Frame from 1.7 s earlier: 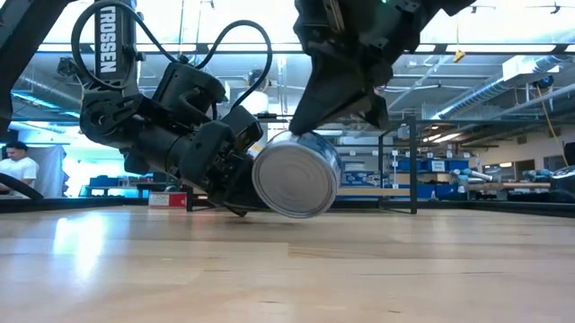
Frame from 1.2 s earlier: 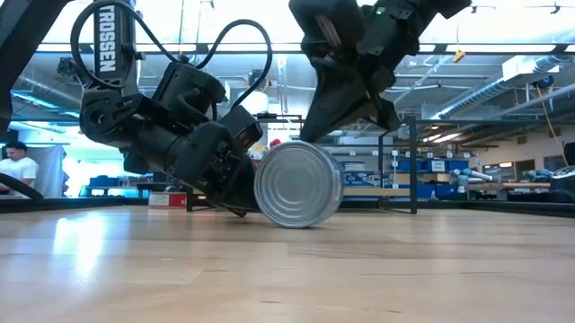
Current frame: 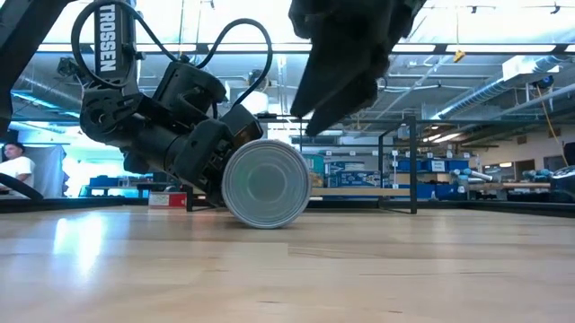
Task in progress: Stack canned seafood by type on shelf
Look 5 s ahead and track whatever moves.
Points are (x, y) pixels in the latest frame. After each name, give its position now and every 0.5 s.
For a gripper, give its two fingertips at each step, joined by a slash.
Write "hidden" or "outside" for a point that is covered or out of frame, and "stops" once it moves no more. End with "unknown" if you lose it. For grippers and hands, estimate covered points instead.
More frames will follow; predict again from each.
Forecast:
blue seafood can: (267, 184) (264, 184) (264, 175) (266, 163) (279, 138) (339, 97) (349, 131) (355, 151) (349, 154) (356, 161) (356, 161)
robot's left gripper: (293, 213)/(293, 213) (293, 212)/(293, 212) (293, 212)/(293, 212) (293, 210)/(293, 210) (284, 167)/(284, 167) (258, 177)/(258, 177) (266, 172)/(266, 172) (265, 176)/(265, 175) (264, 177)/(264, 177) (263, 177)/(263, 177) (265, 164)/(265, 164)
robot's right gripper: (297, 119)/(311, 137) (270, 132)/(287, 146) (268, 165)/(280, 174) (264, 161)/(272, 166) (284, 119)/(289, 125) (347, 84)/(348, 77) (353, 130)/(351, 121) (361, 150)/(358, 141) (360, 159)/(356, 148) (363, 157)/(360, 144) (328, 105)/(331, 103)

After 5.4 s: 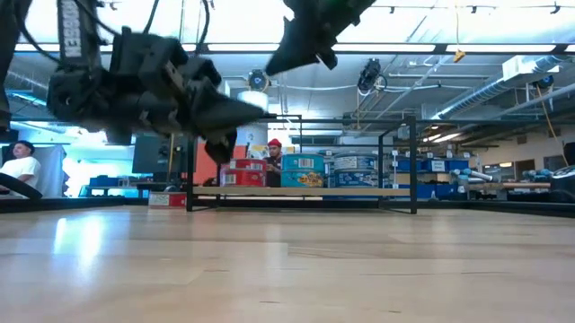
robot's left gripper: (262, 114)/(262, 114) (254, 98)/(254, 98) (211, 68)/(211, 68) (186, 108)/(186, 108) (163, 162)/(163, 162) (168, 188)/(168, 188) (167, 187)/(167, 187) (166, 189)/(166, 189) (158, 190)/(158, 190) (143, 195)/(143, 195) (125, 200)/(125, 200)
robot's right gripper: (268, 74)/(269, 75) (275, 20)/(275, 20) (324, 2)/(324, 2) (321, 12)/(321, 13) stops

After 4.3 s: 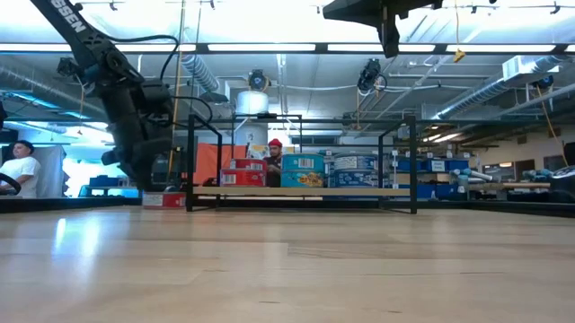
blue seafood can: (356, 161) (356, 161) (357, 161) (358, 161) (358, 161) (358, 161) (359, 161) (365, 161) (371, 161) stops
red tuna can: (164, 200) (160, 200) (157, 201) (149, 201) (133, 201) (120, 201) (111, 202) (106, 203) (92, 205) (88, 208) (147, 211)
black-framed wooden shelf: (302, 174) (303, 174) (303, 174) (304, 174) (304, 174) (304, 174) (305, 174) (311, 174) (316, 173) stops
robot's left gripper: (149, 193)/(149, 193) (120, 201)/(120, 201) (131, 198)/(131, 198) (151, 169)/(151, 169) (145, 198)/(145, 198) (103, 192)/(103, 192) (90, 192)/(90, 192) (101, 183)/(101, 183) (85, 200)/(85, 200) (81, 187)/(81, 187) (163, 211)/(163, 211)

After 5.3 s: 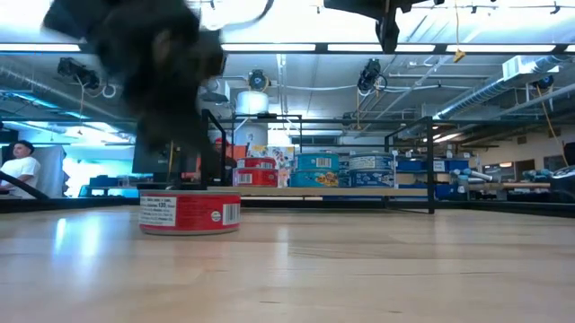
red tuna can: (190, 212) (190, 212) (190, 212) (190, 212) (190, 212) (190, 212) (190, 212) (188, 209) (178, 198) (168, 186) (161, 189)
robot's left gripper: (215, 169)/(215, 169) (199, 127)/(199, 127) (213, 144)/(213, 144) (210, 144)/(210, 144) (218, 94)/(218, 94) (202, 112)/(202, 112) (187, 138)/(187, 138) (184, 170)/(184, 170) (201, 205)/(201, 205) (221, 214)/(221, 214) (218, 212)/(218, 211)
robot's right gripper: (323, 5)/(323, 6) outside (327, 0)/(327, 1) (328, 6)/(328, 6) outside outside outside (202, 101)/(202, 102) (221, 216)/(222, 216) (220, 204)/(220, 204) (214, 151)/(214, 152)

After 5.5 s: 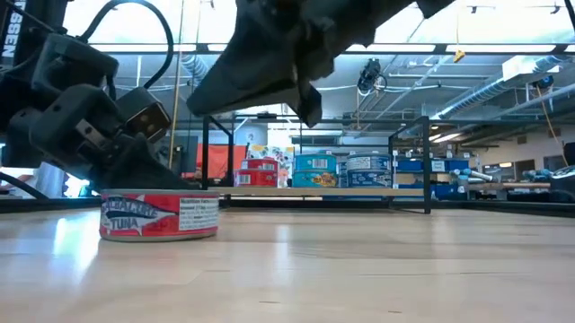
red tuna can: (159, 215) (161, 202) (163, 188) (164, 168) (167, 180) (169, 180) (173, 180) (177, 180) (194, 166) (229, 129) (245, 125)
robot's right gripper: (196, 109)/(197, 110) (135, 140)/(136, 141) (137, 212)/(138, 212) (167, 127)/(167, 127) (179, 140)/(180, 140) (177, 97)/(188, 103) (180, 104)/(201, 118) (184, 147)/(200, 151) (189, 155)/(198, 157) (240, 109)/(245, 103) (246, 116)/(249, 106)

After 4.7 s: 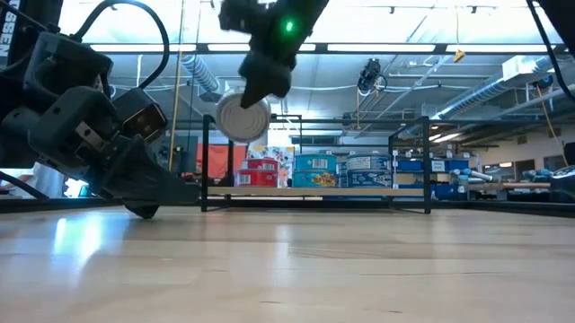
red tuna can: (243, 115) (246, 131) (249, 140) (251, 150) (254, 157) (257, 161) stops
robot's left gripper: (188, 204)/(188, 204) (188, 204)/(187, 204) (188, 204)/(187, 203) (187, 204)/(187, 203) (187, 204)/(187, 203) (188, 202)/(188, 202) (192, 192)/(192, 192) (206, 169)/(206, 169) (222, 172)/(221, 172) (232, 124)/(232, 124) (209, 122)/(209, 121)
robot's right gripper: (246, 107)/(249, 98) (247, 124)/(249, 114) (256, 148)/(257, 138) (253, 154)/(255, 141) (256, 158)/(262, 144) (257, 131)/(262, 122) (264, 85)/(264, 85) (315, 61)/(315, 61) (395, 67)/(395, 67) (435, 59)/(435, 59) (454, 66)/(454, 66)

